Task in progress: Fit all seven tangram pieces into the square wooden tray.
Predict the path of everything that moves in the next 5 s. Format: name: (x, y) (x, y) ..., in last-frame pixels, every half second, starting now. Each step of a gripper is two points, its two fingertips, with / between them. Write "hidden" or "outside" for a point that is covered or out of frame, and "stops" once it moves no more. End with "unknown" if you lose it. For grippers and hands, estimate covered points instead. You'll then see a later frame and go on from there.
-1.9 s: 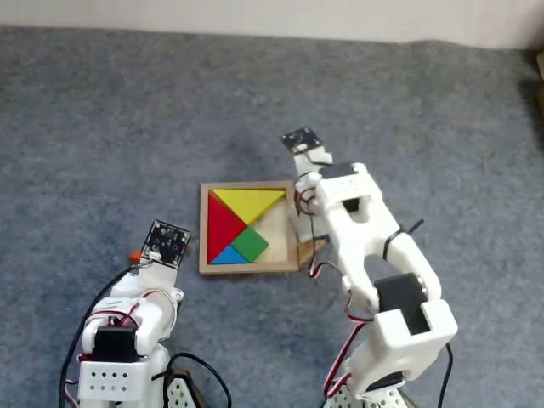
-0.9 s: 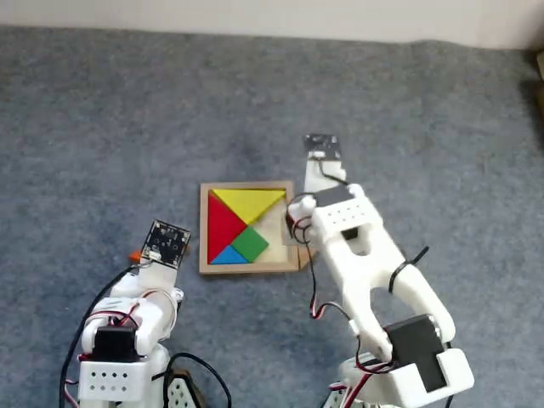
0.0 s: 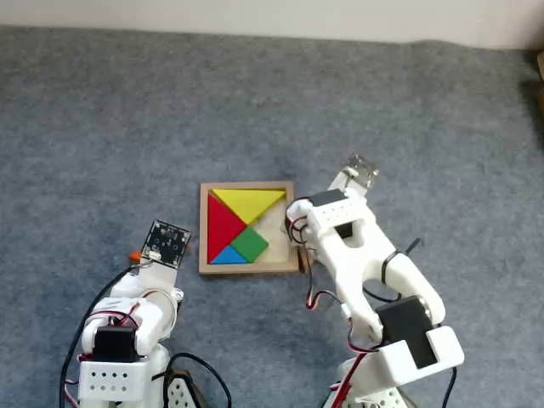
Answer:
small tan triangle: (308, 254) (305, 257) (306, 261) (306, 265) (306, 267) (308, 276) (309, 278) (309, 278) (309, 278) (311, 276) (312, 273)
right gripper: (301, 247)/(319, 260) (307, 246)/(325, 259) (305, 249)/(324, 259) (302, 253)/(322, 258) (298, 258)/(319, 262) (292, 271)/(314, 273) (292, 276)/(314, 275) (295, 281)/(317, 274) (299, 284)/(320, 274) (301, 281)/(322, 272) (301, 277)/(322, 271)

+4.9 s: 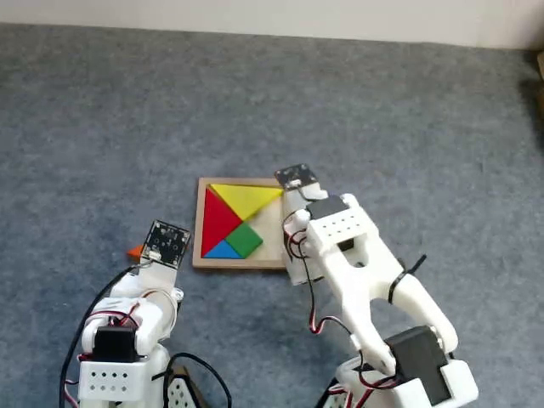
small tan triangle: (312, 273) (312, 273) (312, 273) (312, 273) (312, 274) (314, 274) (305, 257) (274, 228) (267, 220) (266, 218) (262, 219)
right gripper: (303, 277)/(323, 270) (296, 277)/(319, 272) (290, 277)/(314, 275) (292, 274)/(318, 273) (301, 273)/(320, 272) (307, 271)/(322, 270) (298, 256)/(313, 253) (267, 225)/(282, 223) (258, 214)/(274, 214) (265, 211)/(280, 210) (266, 217)/(279, 214)

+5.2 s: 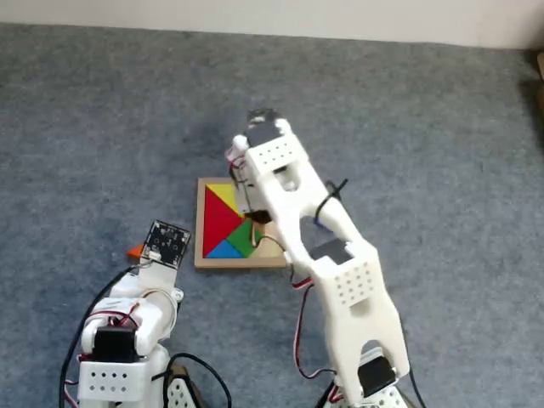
purple triangle: (330, 218) (330, 218) (330, 218) (330, 218) (330, 218) (330, 218) (329, 218) (334, 217) (329, 216) (288, 219) (263, 221)
right gripper: (263, 221)/(275, 218) (286, 211)/(302, 208) (309, 201)/(329, 199) (311, 211)/(334, 207) (313, 221)/(338, 216) (313, 226)/(339, 218) (314, 225)/(339, 217) (322, 222)/(344, 214) (321, 221)/(339, 211) (289, 229)/(297, 212) (274, 238)/(273, 217)

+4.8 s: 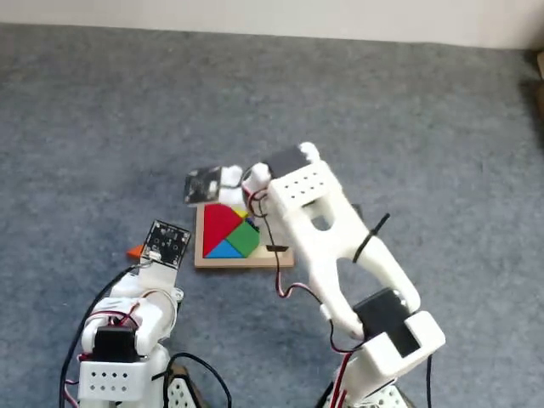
purple triangle: (263, 221) hidden hidden hidden (264, 235) (269, 250) stops
right gripper: (270, 234)/(271, 213) (280, 244)/(275, 224) (280, 246)/(275, 225) (269, 242)/(275, 225) (258, 238)/(275, 225) (261, 254)/(277, 241) (259, 255)/(280, 240) (269, 250)/(286, 237) (278, 245)/(293, 234) (287, 241)/(299, 231) (265, 266)/(276, 257)

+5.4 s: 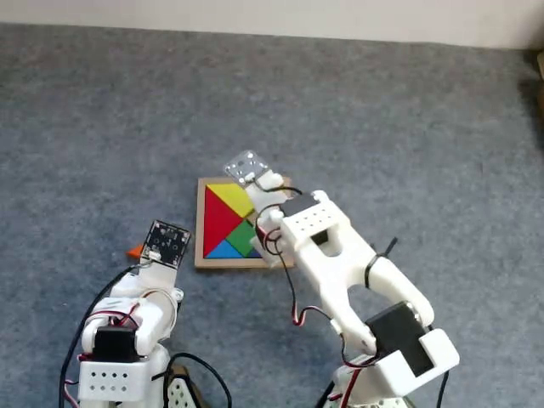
left gripper: (146, 294)/(158, 298) (146, 294)/(158, 298) (146, 294)/(158, 298) (146, 294)/(158, 298) (141, 283)/(157, 293) (128, 266)/(151, 281) (114, 248)/(143, 268) (105, 234)/(139, 259) (115, 237)/(151, 265) (136, 240)/(165, 267) (148, 237)/(163, 258)
right gripper: (274, 263)/(285, 254) (285, 257)/(296, 249) (328, 264)/(347, 259) (329, 271)/(362, 267) (341, 267)/(378, 267) (346, 268)/(383, 269) (348, 272)/(385, 272) stops

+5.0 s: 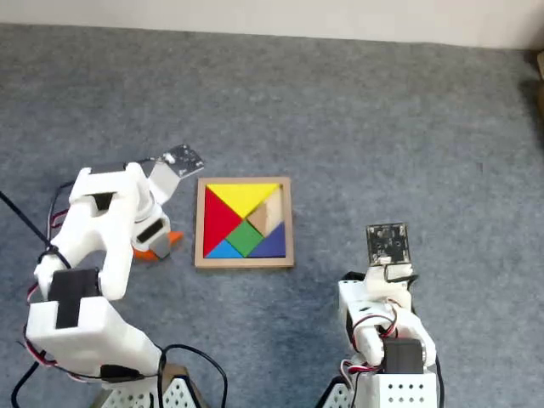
small tan triangle: (259, 218) (259, 218) (259, 218) (259, 218) (259, 218) (259, 218) hidden hidden hidden (231, 212) (230, 212)
purple triangle: (271, 245) (271, 245) (271, 245) (271, 245) (271, 245) (271, 245) (270, 245) (269, 244) (245, 241) (239, 240) (239, 240)
orange parallelogram: (155, 246) (156, 234) (210, 218) (263, 213) (282, 213) (294, 216) (298, 219) (294, 220) (259, 207) (249, 204) (249, 203)
square wooden tray: (244, 223) (244, 223) (244, 223) (244, 223) (244, 223) (244, 223) (243, 222) (242, 221) (222, 216) (218, 214) (218, 214)
left gripper: (148, 237)/(163, 258) (150, 227)/(162, 243) (202, 210)/(221, 220) (253, 208)/(274, 212) (272, 209)/(292, 210) (268, 203)/(290, 204) (273, 205)/(293, 207) (286, 213)/(302, 219) (262, 199)/(275, 203) (243, 189)/(255, 191) (235, 185)/(247, 188)

